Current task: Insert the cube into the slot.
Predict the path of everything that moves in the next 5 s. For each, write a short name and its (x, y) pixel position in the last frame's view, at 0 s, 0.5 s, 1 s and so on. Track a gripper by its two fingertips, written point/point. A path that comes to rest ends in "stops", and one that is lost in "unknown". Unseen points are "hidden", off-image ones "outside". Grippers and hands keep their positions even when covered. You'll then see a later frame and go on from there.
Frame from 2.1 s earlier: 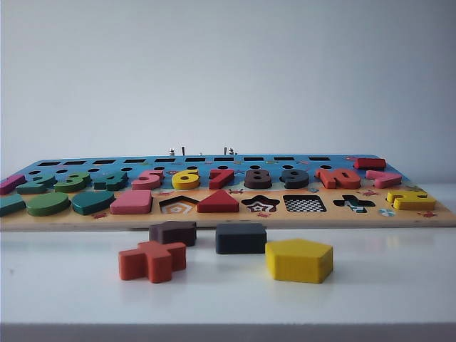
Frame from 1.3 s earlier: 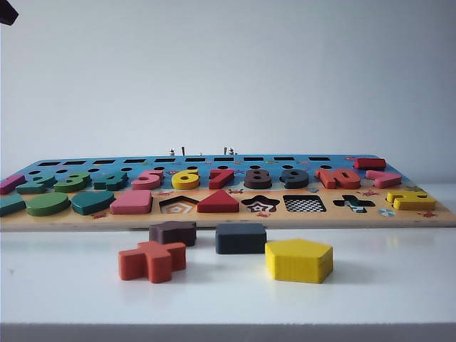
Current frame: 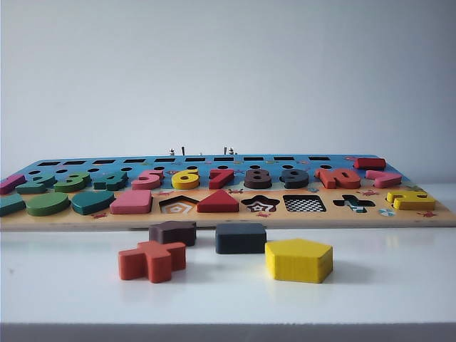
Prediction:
dark blue square block: (241, 238) (241, 238) (241, 238) (241, 238) (241, 238) (241, 238) (241, 238) (241, 238) (241, 238) (240, 239) (247, 203)
robot's right gripper: outside (418, 39)/(418, 39) (319, 59)/(335, 69) (281, 104)/(281, 105) (232, 179)/(238, 167) (207, 210)/(215, 196) (203, 217)/(211, 203) (200, 231)/(209, 215) (205, 237)/(214, 219) (210, 237)/(216, 223) (216, 226)/(221, 215)

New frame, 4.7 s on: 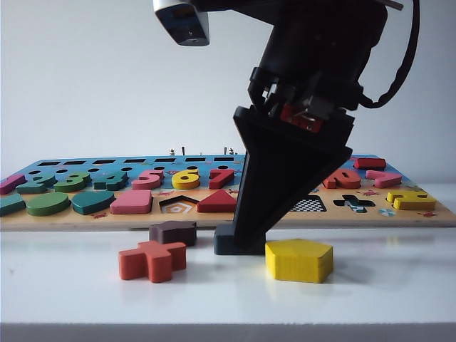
dark blue square block: (239, 239) (253, 180) (310, 147) (323, 152) (312, 173) (305, 187) (303, 193) (305, 196) stops
robot's right gripper: (212, 237)/(217, 225) (228, 180)/(232, 170) (312, 141)/(311, 131) (297, 144)/(297, 132) (291, 184)/(289, 170) (288, 195)/(286, 181) (285, 199)/(283, 185) (287, 201)/(285, 186) (290, 205)/(286, 190) (290, 204)/(287, 188) (285, 205)/(282, 188)

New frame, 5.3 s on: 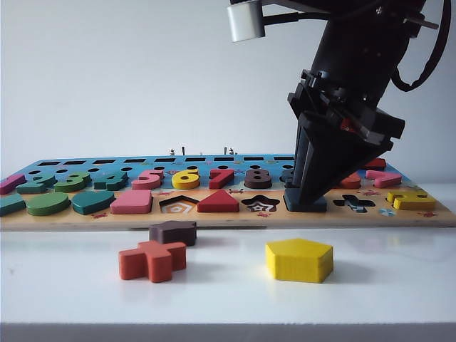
robot's left gripper: outside outside outside outside outside (6, 4)/(6, 4) outside outside outside outside outside
robot's right gripper: (285, 202)/(282, 185) (280, 119)/(294, 112) (309, 45)/(309, 45) (391, 41)/(391, 42) outside outside outside outside stops

